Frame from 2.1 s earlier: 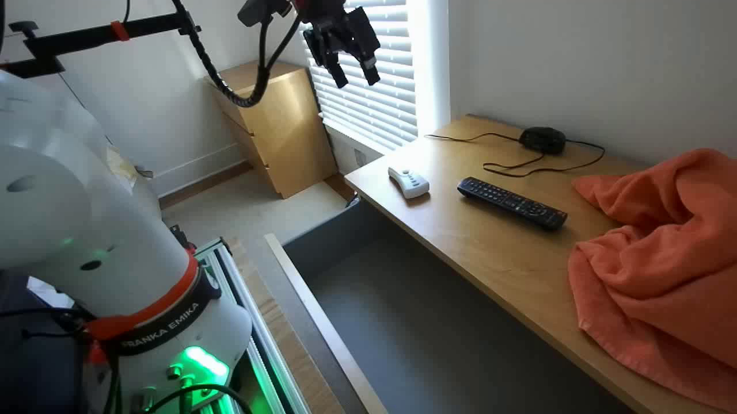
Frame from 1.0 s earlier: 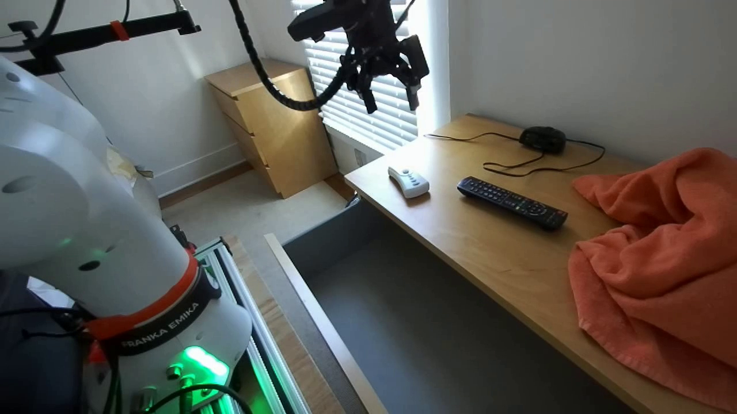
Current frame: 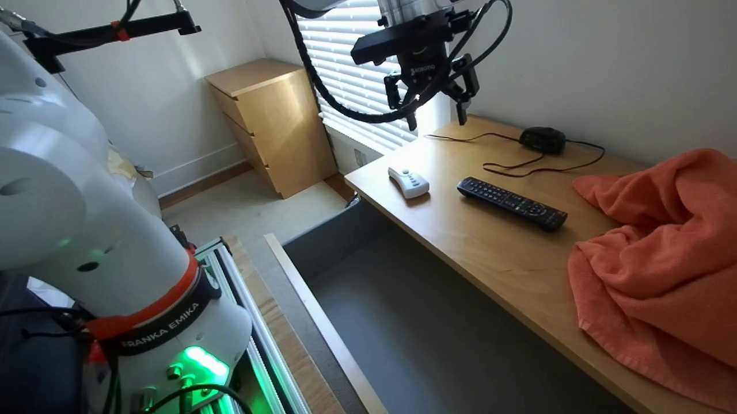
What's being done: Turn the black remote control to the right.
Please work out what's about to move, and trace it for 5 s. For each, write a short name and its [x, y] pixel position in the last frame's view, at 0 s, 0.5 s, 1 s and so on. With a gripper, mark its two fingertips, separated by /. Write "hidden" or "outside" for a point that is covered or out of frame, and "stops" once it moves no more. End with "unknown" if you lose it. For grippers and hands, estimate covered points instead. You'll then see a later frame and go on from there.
gripper: [463, 123]/[417, 129] [494, 147]/[446, 155] [510, 165]/[464, 174] [519, 177]/[476, 188] [521, 186]/[479, 196] [522, 186]/[481, 197] [522, 191]/[481, 201] [527, 189]/[486, 199] [525, 187]/[485, 197] [525, 187]/[484, 195] [522, 192]/[484, 201]

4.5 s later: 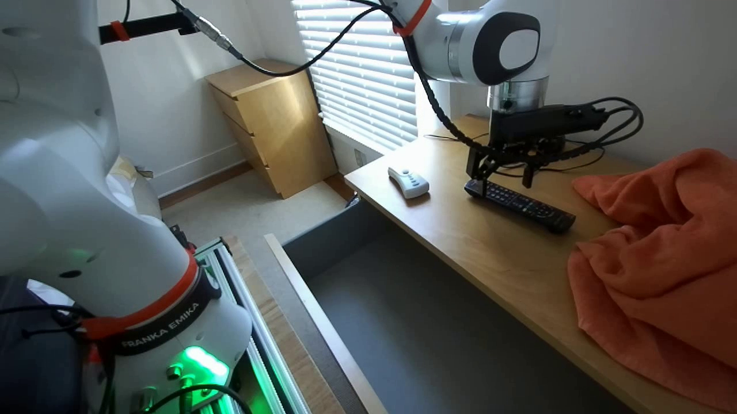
black remote control: [519, 206] [519, 207] [518, 208] [511, 206] [503, 201] [500, 194] [493, 197] [485, 203] [488, 211] [496, 212] [503, 212]
gripper: [525, 187]/[484, 195] [522, 192]/[483, 201] [524, 193]/[488, 202] [517, 202]/[492, 206] [511, 194]/[484, 192] [517, 190]/[491, 184] [515, 199]/[493, 188] [505, 208]/[488, 194] [506, 214]/[487, 200] [521, 215]/[498, 202] [526, 213]/[498, 199]

